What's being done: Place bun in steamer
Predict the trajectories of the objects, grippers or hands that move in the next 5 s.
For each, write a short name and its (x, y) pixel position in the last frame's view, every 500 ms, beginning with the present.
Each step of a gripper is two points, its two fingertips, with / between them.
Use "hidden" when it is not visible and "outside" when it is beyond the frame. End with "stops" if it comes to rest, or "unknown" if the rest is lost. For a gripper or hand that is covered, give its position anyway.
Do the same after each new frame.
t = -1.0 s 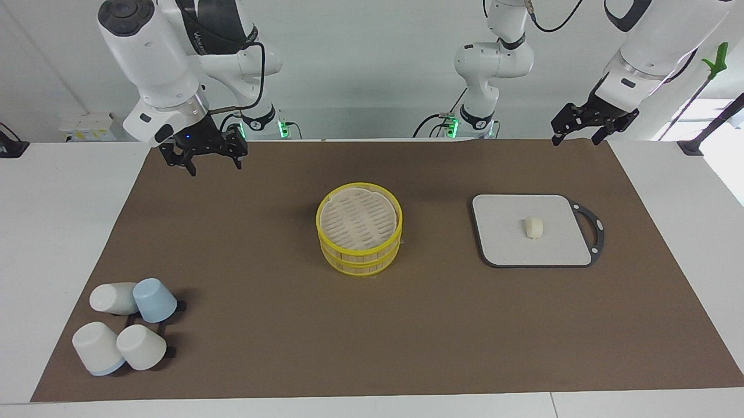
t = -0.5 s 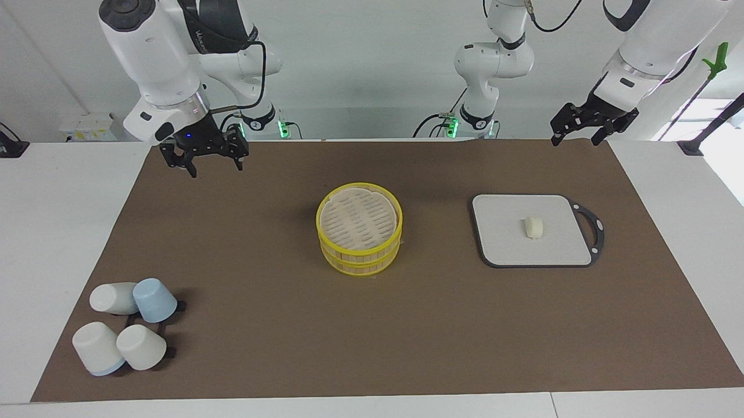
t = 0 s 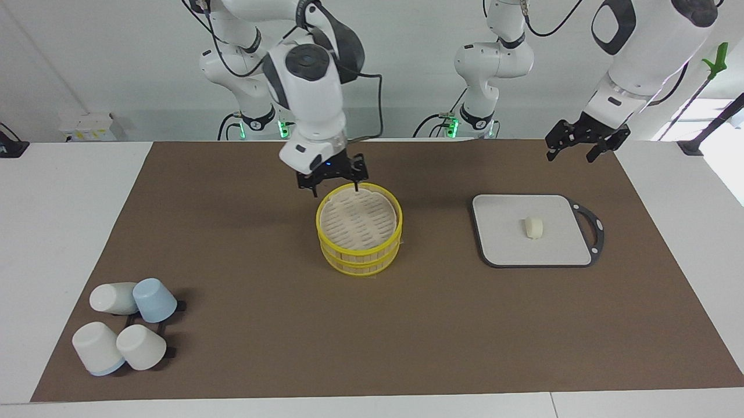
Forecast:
yellow-rimmed woven steamer lid: (359, 221) (359, 221) (359, 221) (340, 226) (254, 238) (184, 239) (187, 236) (189, 237) (197, 237) (303, 228) (349, 228)
small white bun: (534, 228) (534, 228) (534, 228) (535, 229) (530, 228) (483, 226) (357, 228) (358, 233) (358, 233) (358, 233) hidden
robot's left gripper: (551, 160)/(588, 162) (531, 208)/(562, 211) (523, 223)/(553, 226) (525, 228)/(544, 230) (527, 228)/(539, 229) (442, 224)/(454, 221) (347, 232)/(358, 230) (347, 236)/(366, 232) (398, 214)/(430, 205) (545, 179)/(580, 175) (561, 164)/(598, 161)
robot's right gripper: (318, 196)/(355, 191) (386, 221)/(419, 219) (390, 227)/(409, 226) (396, 224)/(399, 224) (280, 222)/(284, 221) (237, 219)/(241, 217) (234, 218)/(238, 216) (235, 218)/(239, 217) (250, 222)/(253, 221) (359, 209)/(363, 209) (388, 224)/(391, 223)

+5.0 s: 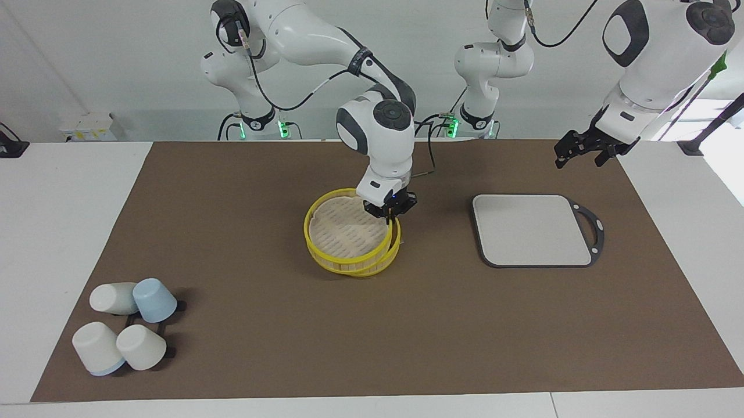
robot's left gripper: (561, 165)/(597, 163) (562, 148)/(599, 147) stops
robot's right gripper: (388, 223)/(391, 223) (396, 220)/(399, 220) (398, 219)/(402, 219) (393, 221)/(406, 219) (312, 210)/(350, 207) (223, 171)/(264, 166) (211, 170)/(252, 163) (197, 171)/(238, 167) (171, 172)/(213, 169) (161, 172)/(203, 170) (156, 170)/(198, 169)

